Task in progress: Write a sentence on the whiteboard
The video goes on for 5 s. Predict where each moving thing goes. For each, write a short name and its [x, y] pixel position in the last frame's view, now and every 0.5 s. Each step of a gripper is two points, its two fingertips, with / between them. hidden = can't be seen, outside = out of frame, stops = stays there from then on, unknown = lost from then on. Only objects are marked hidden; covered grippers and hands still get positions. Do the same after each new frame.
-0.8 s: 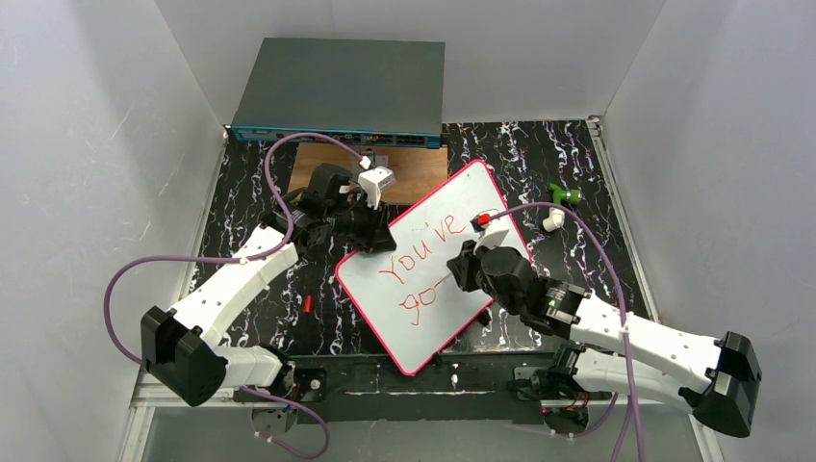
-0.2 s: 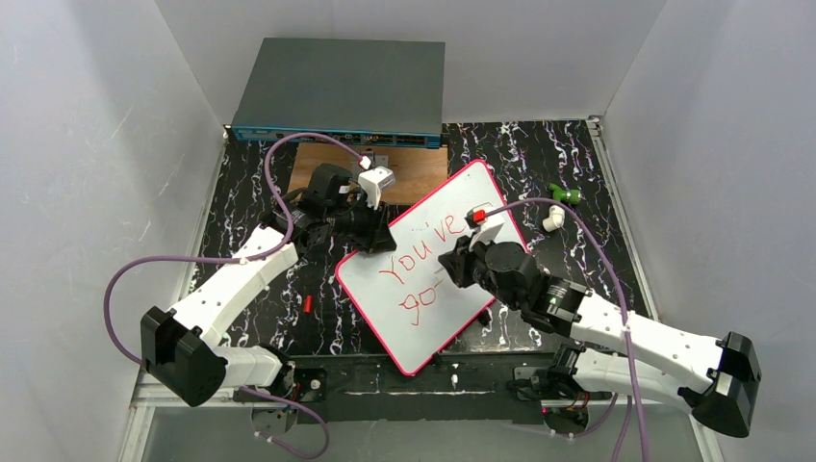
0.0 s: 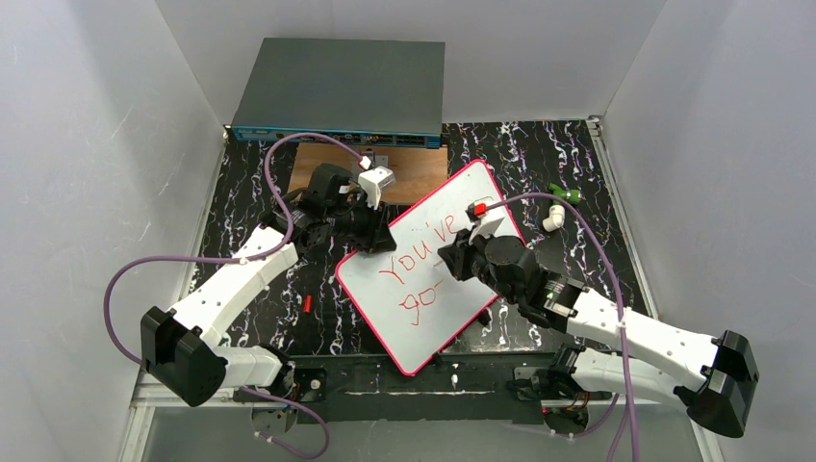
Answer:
red marker pen: [446, 259] [446, 263] [448, 267] [451, 275] [458, 280] [465, 280] [473, 270] [481, 261] [476, 258] stops
robot's right gripper: [440, 248]/[443, 247] [439, 251]/[441, 250] [442, 260]/[445, 259] [445, 267]/[447, 266] [454, 276]/[457, 275] [460, 266]/[463, 266] [461, 249]/[463, 248] [476, 246]/[479, 245] [467, 246]/[469, 245] [463, 245]/[465, 245] [470, 239]/[473, 238]

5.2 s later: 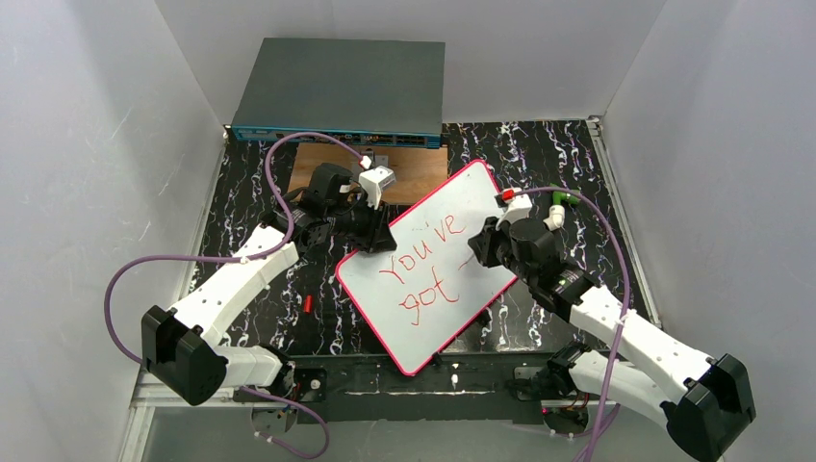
red marker pen: [477, 250] [472, 250] [469, 245] [470, 251] [475, 258] [477, 260] [479, 260] [481, 257] [487, 250] [488, 231] [483, 229]
robot's right gripper: [471, 239]/[473, 238] [465, 238]/[468, 237] [457, 225]/[459, 224] [464, 243]/[467, 242] [470, 251]/[472, 250] [471, 251]/[474, 251] [474, 254]/[477, 253] [475, 244]/[477, 243] [482, 231]/[484, 231] [479, 216]/[481, 216] [476, 221]/[478, 221]

